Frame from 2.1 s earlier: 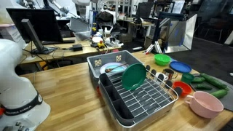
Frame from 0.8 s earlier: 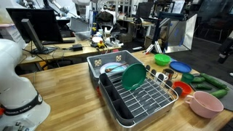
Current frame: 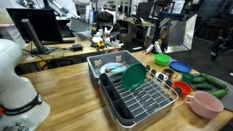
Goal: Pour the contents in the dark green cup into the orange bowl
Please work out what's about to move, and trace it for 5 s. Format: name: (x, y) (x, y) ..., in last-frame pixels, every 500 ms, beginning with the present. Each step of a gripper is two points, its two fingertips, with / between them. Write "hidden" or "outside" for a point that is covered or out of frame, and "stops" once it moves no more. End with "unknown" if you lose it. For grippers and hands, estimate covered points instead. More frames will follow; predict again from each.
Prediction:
black two-finger gripper: (212, 60)/(232, 69) (212, 60)/(232, 69) (212, 60)/(232, 69) (211, 58)/(232, 67) (207, 51)/(232, 58) (203, 51)/(227, 58) (198, 52)/(221, 59) (198, 52)/(221, 59) (199, 53)/(221, 60) (197, 56)/(217, 64) (192, 60)/(211, 68)

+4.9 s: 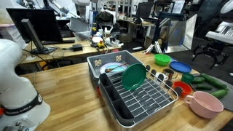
black two-finger gripper: (192, 60)/(211, 68) (192, 60)/(210, 68) (190, 62)/(207, 70) (186, 63)/(199, 71) (183, 68)/(196, 75) (183, 70)/(196, 78) (183, 71)/(196, 79) (183, 71)/(195, 79) (182, 73)/(194, 81) (180, 73)/(192, 81) (180, 74)/(192, 82)

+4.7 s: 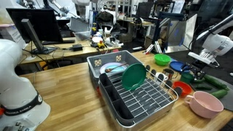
dark green cup: (186, 78) (186, 78) (186, 77) (185, 77) (184, 77) (183, 77) (184, 76) (185, 75) (187, 74) (191, 74) (194, 74)
black two-finger gripper: (180, 73)/(192, 81) (179, 74)/(191, 83) (179, 75)/(190, 82) (178, 75)/(190, 82) (179, 75)/(188, 81) (180, 75)/(188, 80) (181, 74)/(189, 79) (182, 73)/(190, 78) (183, 73)/(192, 77) (188, 74)/(197, 78) (190, 74)/(199, 78)

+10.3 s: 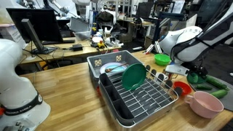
dark green cup: (193, 78) (193, 76) (193, 75) (192, 73) (191, 72) (191, 71) (194, 71) (193, 71) (189, 74) (182, 73) (183, 70)
black two-finger gripper: (191, 75)/(200, 79) (191, 74)/(200, 78) (190, 73)/(199, 76) (189, 71)/(198, 74) (188, 70)/(197, 73) (189, 68)/(197, 72) (191, 68)/(199, 71) (190, 69)/(199, 73) (186, 72)/(194, 76) (180, 71)/(187, 77) (181, 67)/(187, 75)

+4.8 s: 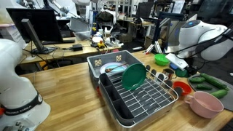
dark green cup: (182, 71) (185, 69) (185, 68) (184, 69) (186, 70) (185, 69) (184, 68) (184, 66) (182, 68) (181, 71) (181, 71)
black two-finger gripper: (180, 68)/(186, 75) (183, 66)/(189, 74) (184, 65)/(189, 73) (182, 66)/(187, 74) (185, 66)/(188, 75) (185, 65)/(187, 74) (184, 65)/(186, 72) (183, 64)/(185, 71) (181, 66)/(183, 72) (180, 68)/(182, 74) (180, 69)/(182, 75)

